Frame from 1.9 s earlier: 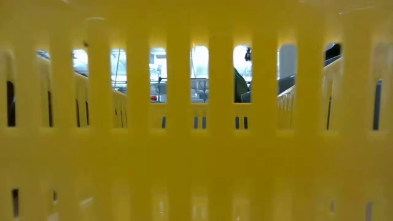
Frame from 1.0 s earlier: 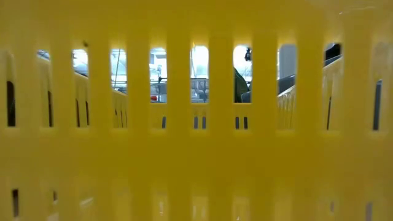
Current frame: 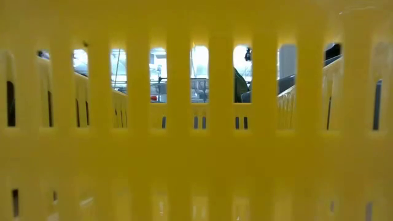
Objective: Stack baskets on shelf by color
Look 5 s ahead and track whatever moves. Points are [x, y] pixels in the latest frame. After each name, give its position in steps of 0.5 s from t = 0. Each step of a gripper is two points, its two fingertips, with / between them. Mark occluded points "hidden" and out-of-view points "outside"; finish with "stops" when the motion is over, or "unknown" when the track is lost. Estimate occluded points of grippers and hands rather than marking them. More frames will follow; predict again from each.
left gripper: outside outside outside outside outside outside outside outside outside [100, 97]/[9, 45] [100, 126]/[25, 128]

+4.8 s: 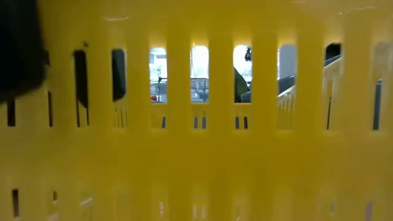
yellow slotted basket: [196, 114] [195, 114] [190, 112] [188, 84] [185, 56] [175, 32] [155, 12] [148, 11] [141, 10] [116, 19] [87, 30]
left gripper: [103, 106]/[18, 93] [95, 157]/[36, 181] [52, 166]/[36, 178] outside outside outside outside outside outside outside [50, 26]/[46, 26]

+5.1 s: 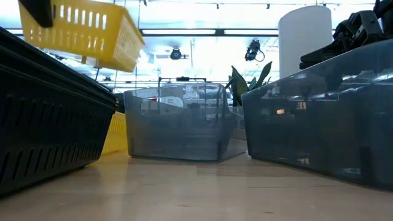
yellow slotted basket: [81, 32] [78, 63] [75, 94] [74, 108] [72, 118] [71, 127] [71, 127] [71, 127] [70, 127] [68, 126] [66, 125]
left gripper: [50, 26]/[46, 26] [45, 52]/[39, 52] [39, 78]/[31, 78] [54, 84]/[46, 83] [74, 85]/[66, 84] [94, 86]/[86, 85] [105, 99]/[91, 98] [116, 112]/[95, 112] [123, 117]/[102, 117] [122, 111]/[110, 111] [121, 104]/[118, 105]

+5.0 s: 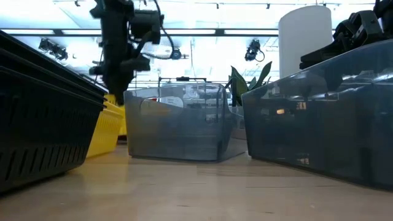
yellow slotted basket: [128, 117] [120, 72] [81, 37] [59, 45] [60, 64] [58, 93] [56, 112] [55, 110] [55, 104] [54, 97] [54, 93]
stack of black baskets: [34, 115] [34, 115] [34, 115] [34, 115] [34, 115] [33, 115] [32, 115] [29, 116] [21, 116] [14, 116] [9, 117]
left gripper: [121, 104]/[118, 105] [116, 58]/[112, 59] [75, 30]/[70, 29] [39, 34]/[34, 33] [42, 55]/[36, 55] [44, 75]/[37, 75] [50, 81]/[41, 81] [56, 76]/[46, 76] [58, 69]/[49, 70] [60, 62]/[52, 64] [61, 58]/[54, 60]

